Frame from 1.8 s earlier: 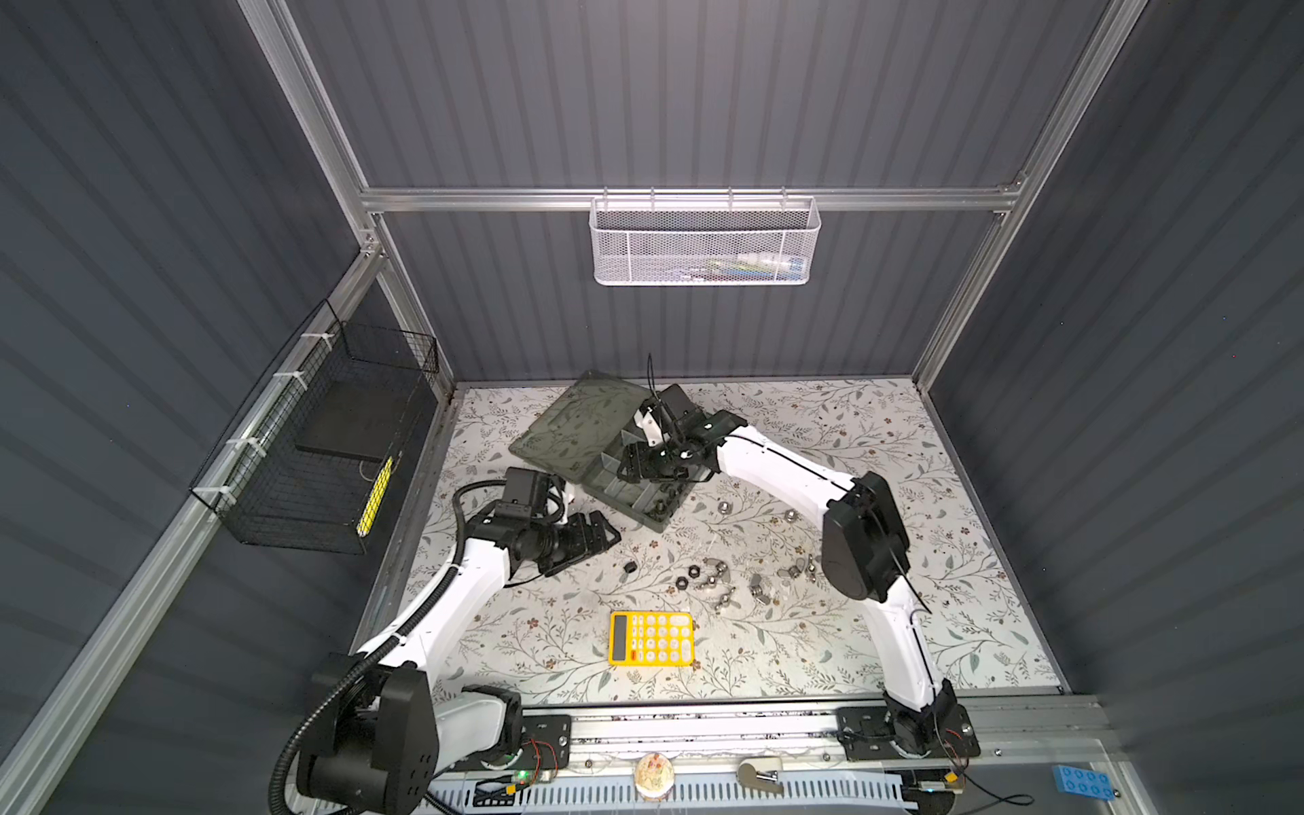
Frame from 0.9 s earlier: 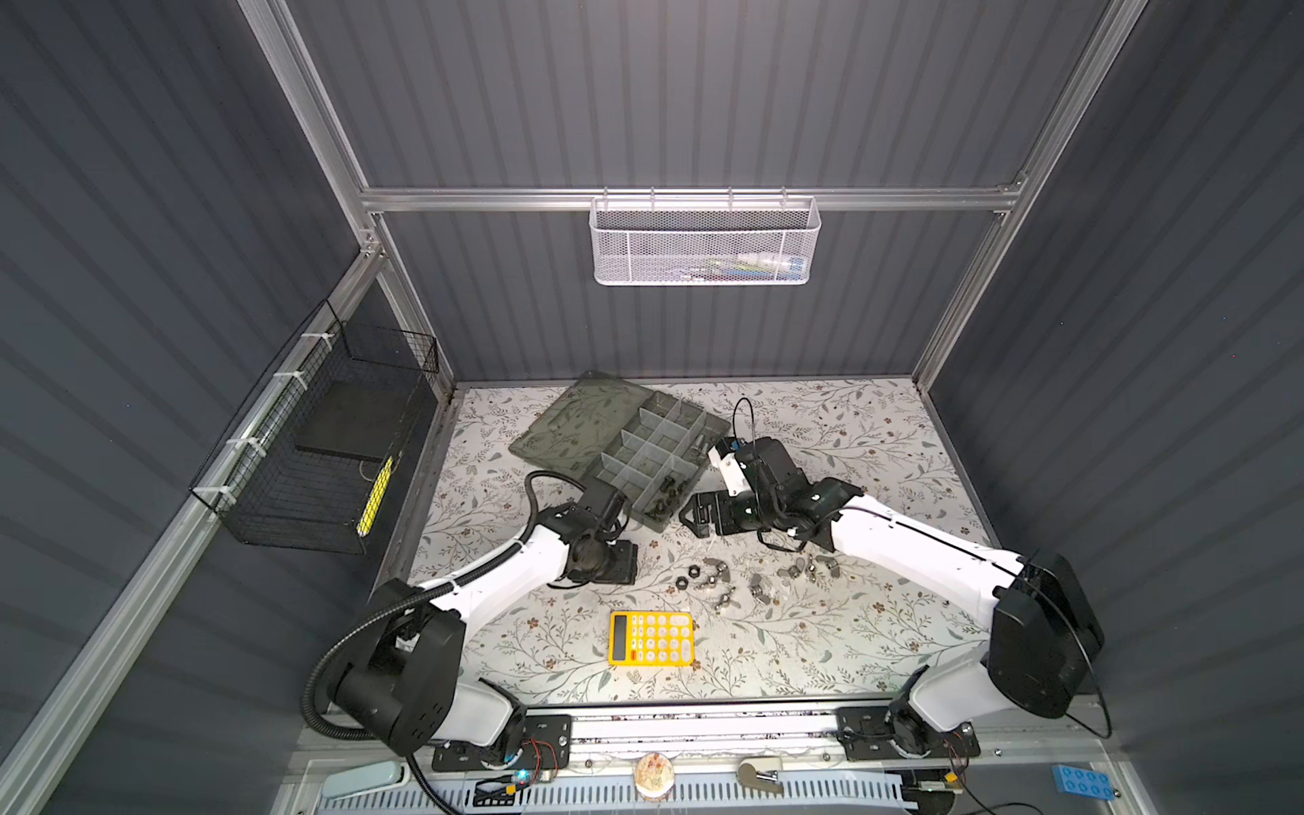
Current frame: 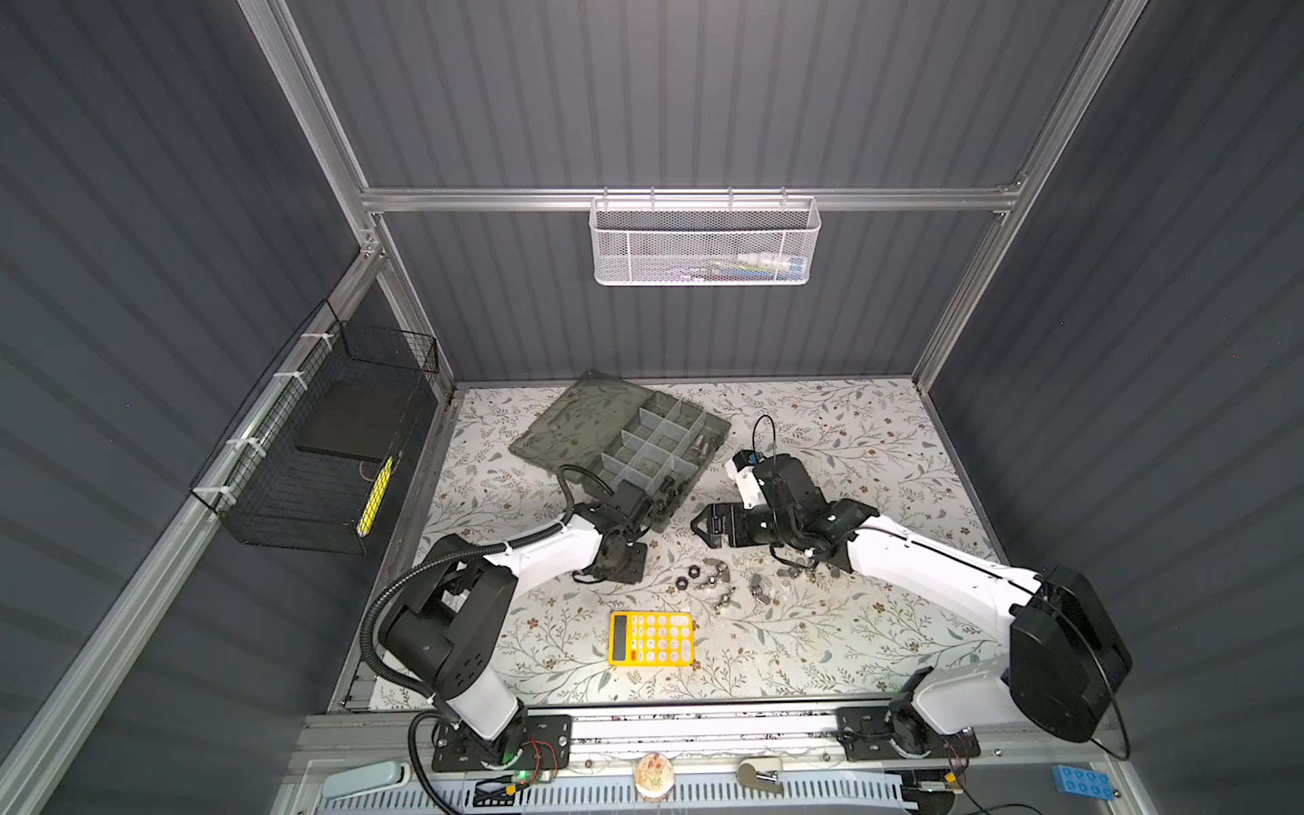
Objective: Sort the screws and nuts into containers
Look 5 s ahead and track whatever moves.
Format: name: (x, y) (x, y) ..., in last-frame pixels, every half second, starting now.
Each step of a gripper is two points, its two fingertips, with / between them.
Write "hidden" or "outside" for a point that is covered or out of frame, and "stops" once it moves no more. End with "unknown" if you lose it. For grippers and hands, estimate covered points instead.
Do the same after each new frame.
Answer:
robot's left gripper: (617, 570)/(633, 573) (625, 566)/(634, 568) (638, 568)/(644, 568) (642, 515)/(647, 514) (633, 485)/(638, 483) (629, 492)/(635, 490) (627, 490)/(642, 485) (619, 487)/(649, 476) (619, 477)/(658, 460) (623, 493)/(659, 471) (623, 561)/(653, 531)
robot's right gripper: (692, 525)/(733, 523) (691, 525)/(732, 522) (689, 521)/(728, 518) (683, 497)/(720, 496) (674, 482)/(710, 484) (673, 485)/(706, 488) (671, 488)/(705, 491) (674, 495)/(708, 498) (683, 499)/(721, 502) (696, 539)/(738, 532) (689, 572)/(714, 564)

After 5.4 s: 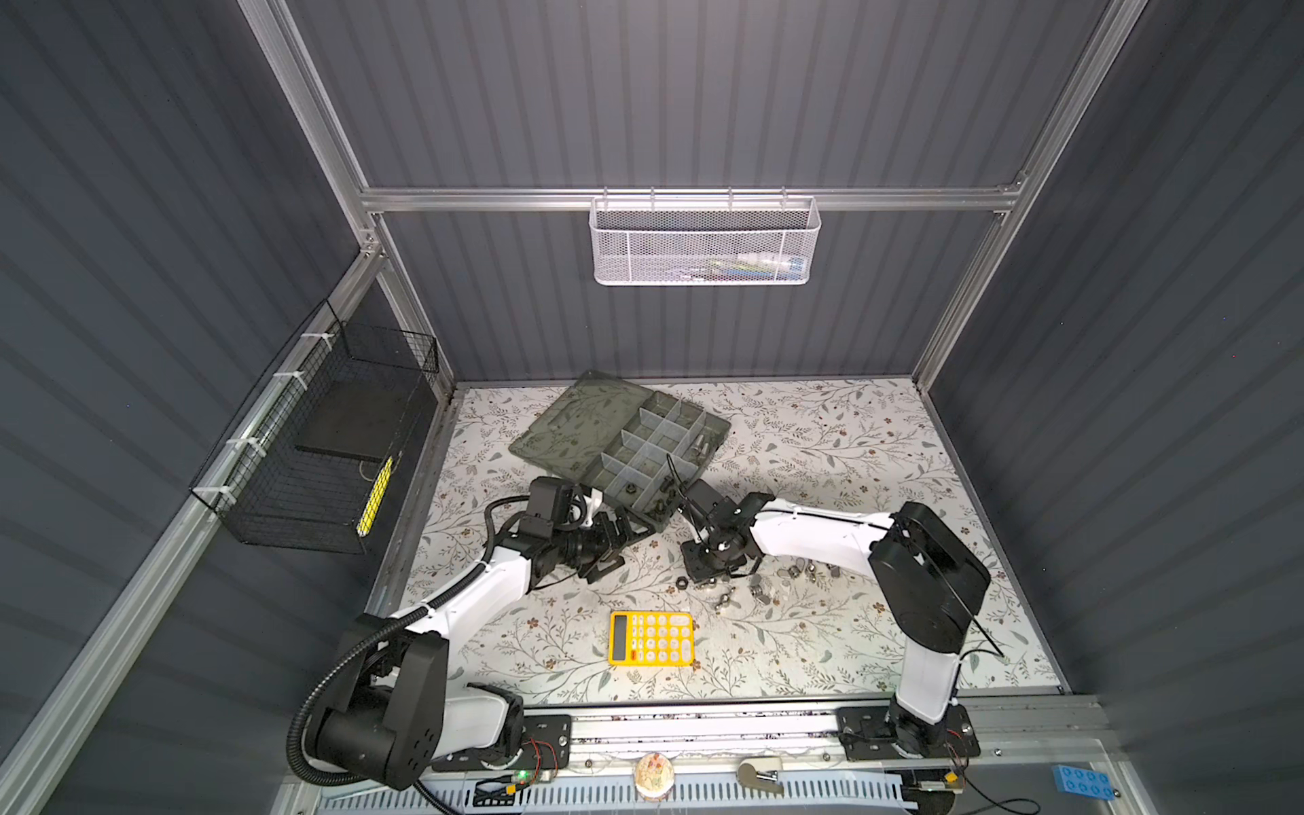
robot's left gripper: (624, 559)/(653, 530) (624, 559)/(653, 530) (624, 560)/(653, 531) (619, 544)/(646, 514) (600, 526)/(621, 492) (591, 530)/(611, 495) (590, 537)/(611, 503) (586, 545)/(610, 511) (579, 544)/(607, 511) (604, 545)/(640, 520) (641, 572)/(685, 569)
robot's right gripper: (687, 573)/(705, 567) (689, 574)/(702, 570) (689, 572)/(699, 569) (675, 531)/(684, 529) (636, 480)/(646, 479) (622, 496)/(631, 496) (619, 493)/(633, 493) (614, 490)/(635, 490) (613, 463)/(656, 464) (670, 495)/(713, 491) (718, 535)/(761, 528)

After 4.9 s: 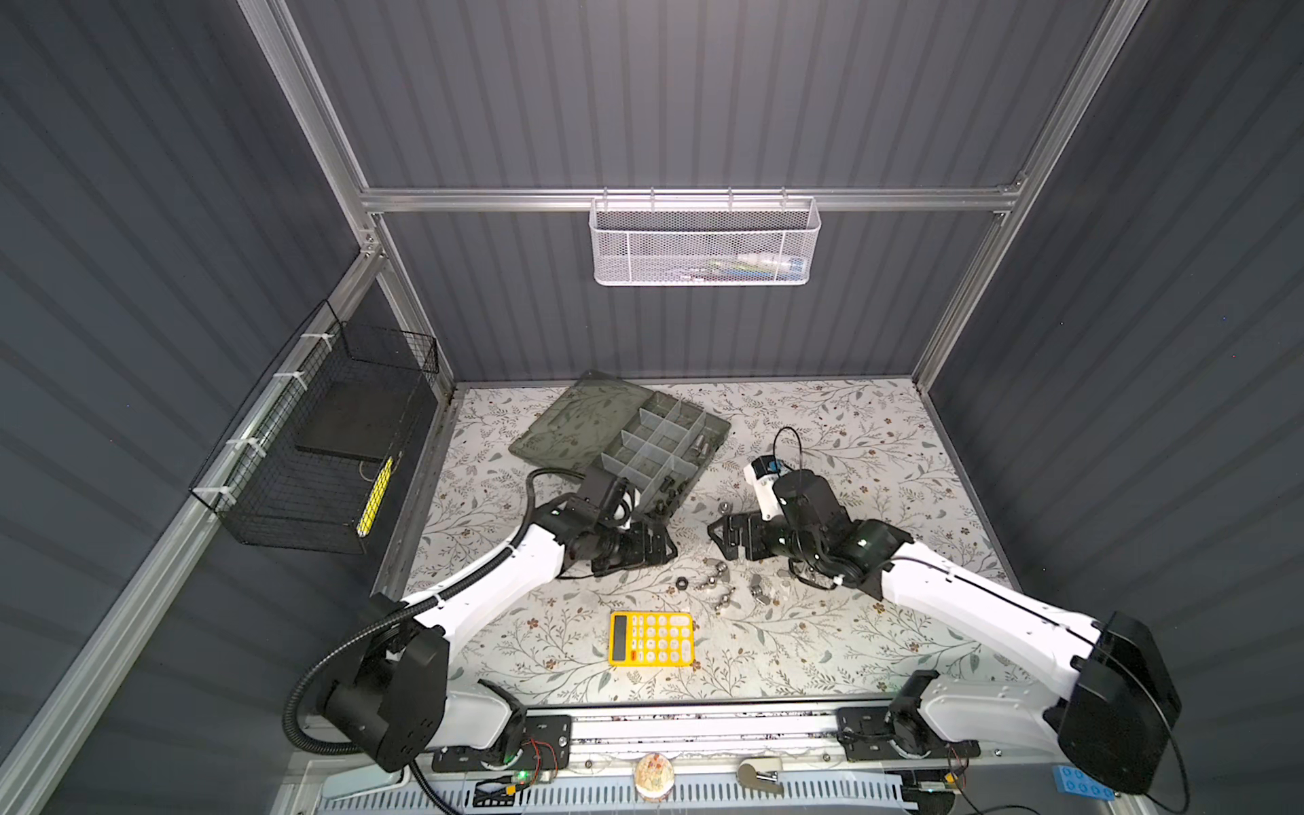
black hex nut 3: (681, 583) hidden hidden hidden hidden hidden hidden hidden hidden (621, 493) (621, 493)
robot's left gripper: (632, 562)/(676, 554) (657, 585)/(694, 590) (669, 579)/(692, 585) (674, 582)/(685, 585) (675, 584)/(685, 587) (672, 546)/(683, 547) (644, 495)/(653, 493) (630, 493)/(639, 490) (627, 493)/(639, 489) (614, 489)/(651, 477) (612, 484)/(655, 473)
robot's right gripper: (709, 530)/(752, 522) (732, 540)/(776, 534) (737, 539)/(780, 535) (735, 537)/(779, 533) (733, 535)/(776, 532) (729, 531)/(771, 527) (702, 508)/(741, 504) (679, 493)/(716, 490) (674, 495)/(712, 493) (678, 497)/(717, 495) (706, 495)/(749, 496)

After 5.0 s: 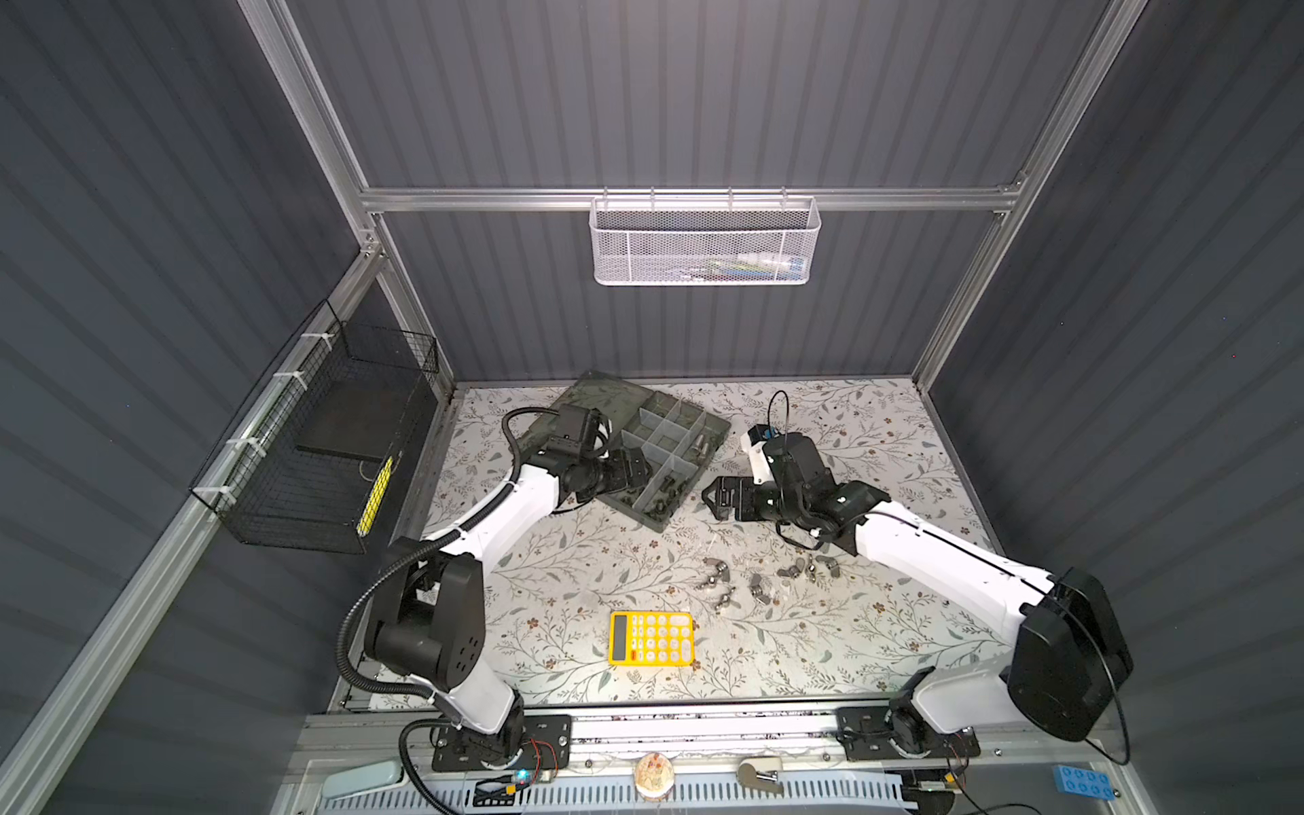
robot's left gripper: (610, 485)/(653, 473) (672, 494)/(718, 494) (711, 521)/(757, 526) (716, 516)/(762, 521) (718, 515)/(764, 520) (718, 514)/(764, 520) (707, 517)/(753, 522) (668, 487)/(712, 483) (624, 488)/(663, 471) (609, 497)/(642, 474) (607, 503)/(640, 480)
robot's right gripper: (703, 495)/(746, 495) (752, 496)/(799, 504) (782, 514)/(823, 524) (783, 519)/(812, 525) (782, 516)/(804, 520) (783, 515)/(795, 517) (778, 515)/(789, 517) (746, 486)/(757, 489) (679, 442)/(688, 446) (639, 448)/(648, 452) (633, 458)/(642, 463)

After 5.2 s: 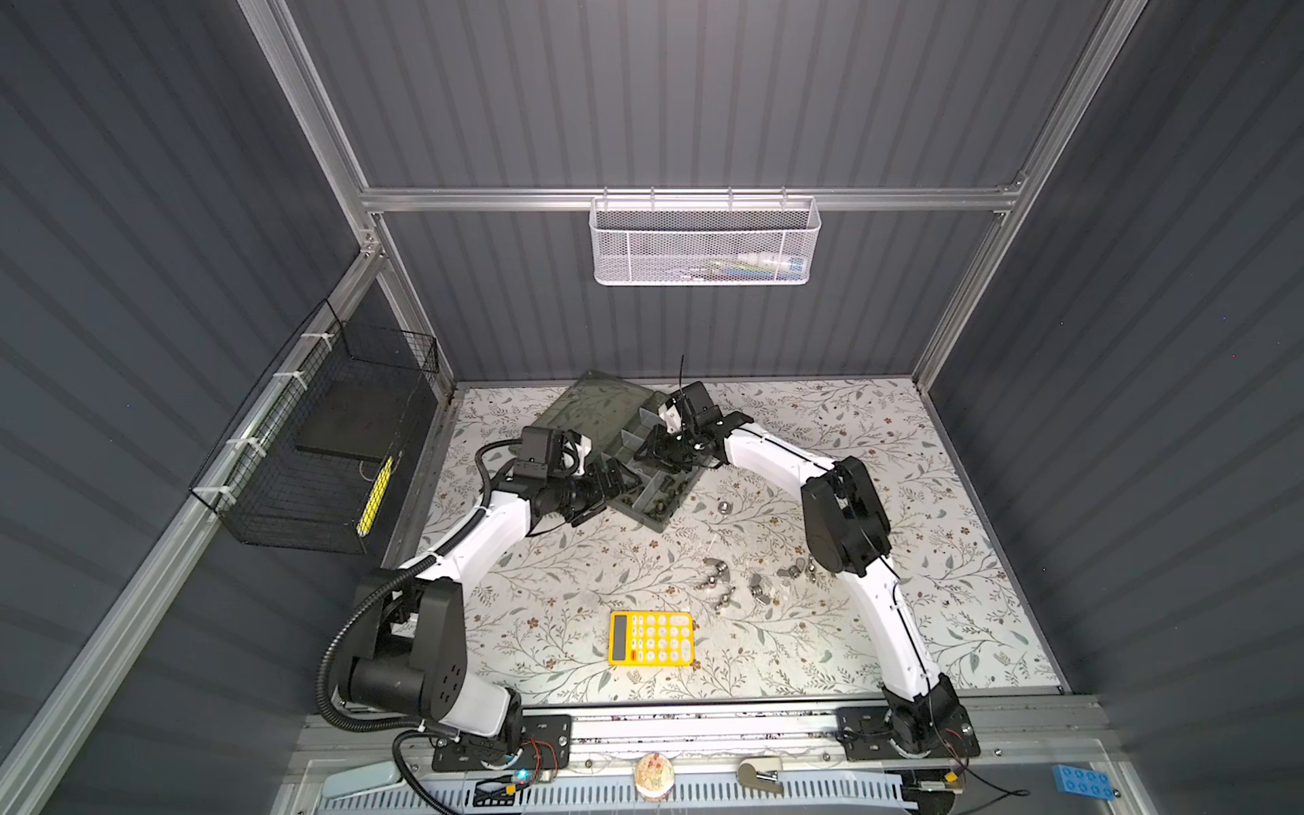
robot's left gripper: (606, 504)/(640, 481) (602, 504)/(637, 482) (593, 505)/(631, 485) (622, 482)/(666, 472) (691, 484)/(739, 489) (712, 507)/(749, 515) (714, 503)/(739, 509) (716, 505)/(732, 510) (720, 510)/(730, 513) (727, 510)/(737, 512) (708, 463)/(719, 462)
robot's right gripper: (632, 458)/(644, 464) (631, 455)/(650, 464) (639, 434)/(675, 447) (699, 456)/(736, 468) (776, 475)/(809, 494) (798, 494)/(826, 516) (794, 498)/(821, 520) (795, 497)/(822, 520) (794, 495)/(820, 519) (793, 485)/(817, 509) (755, 474)/(782, 492)

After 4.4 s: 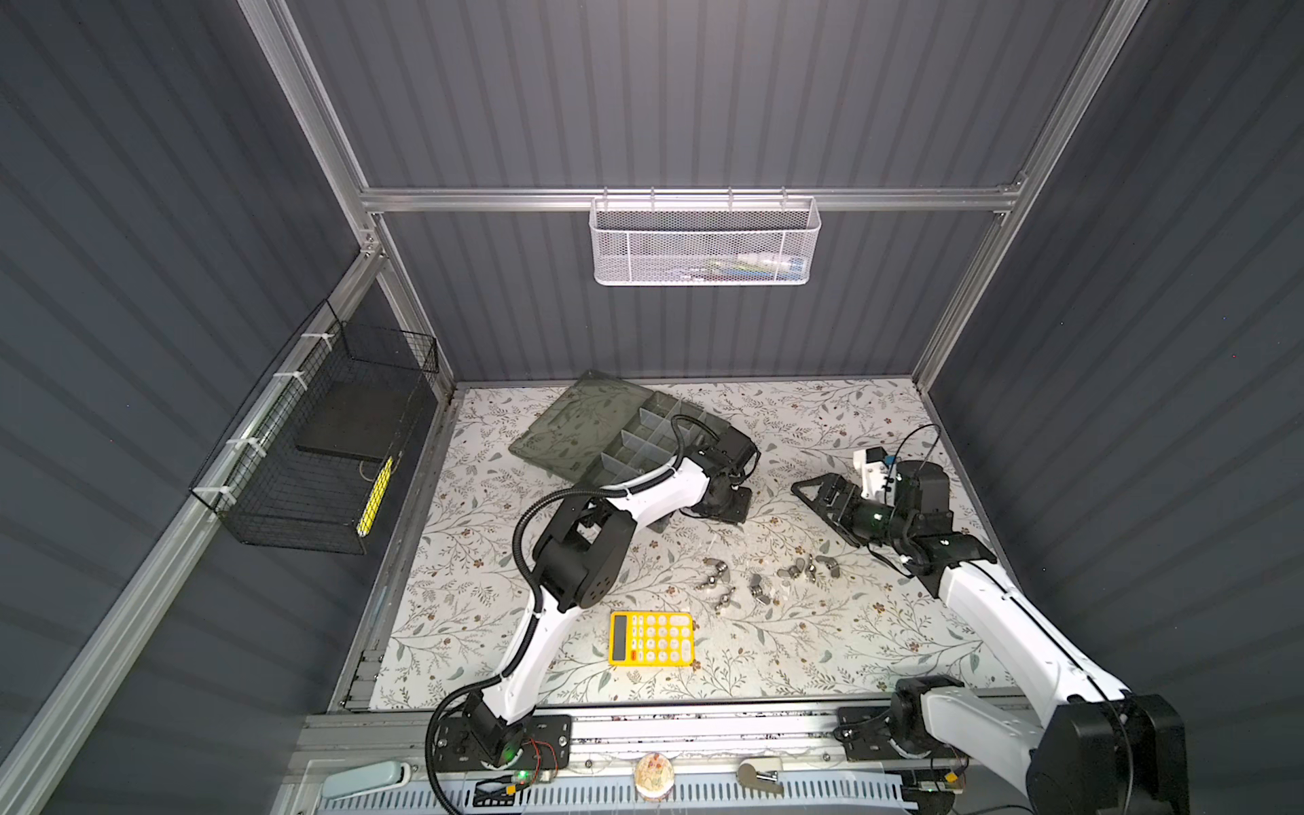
robot's left gripper: (726, 513)/(737, 515) (716, 472)/(727, 472) (661, 446)/(671, 444) (644, 448)/(654, 447) (637, 462)/(661, 459) (641, 457)/(678, 454) (683, 457)/(730, 461) (725, 498)/(772, 505) stops
robot's right gripper: (793, 487)/(818, 511) (767, 475)/(793, 494) (704, 475)/(734, 488) (685, 481)/(716, 493) (688, 481)/(721, 492) (716, 477)/(754, 487) (763, 499)/(806, 514) (811, 544)/(847, 558) (816, 563)/(841, 572) (826, 564)/(843, 570) (827, 565)/(837, 568)

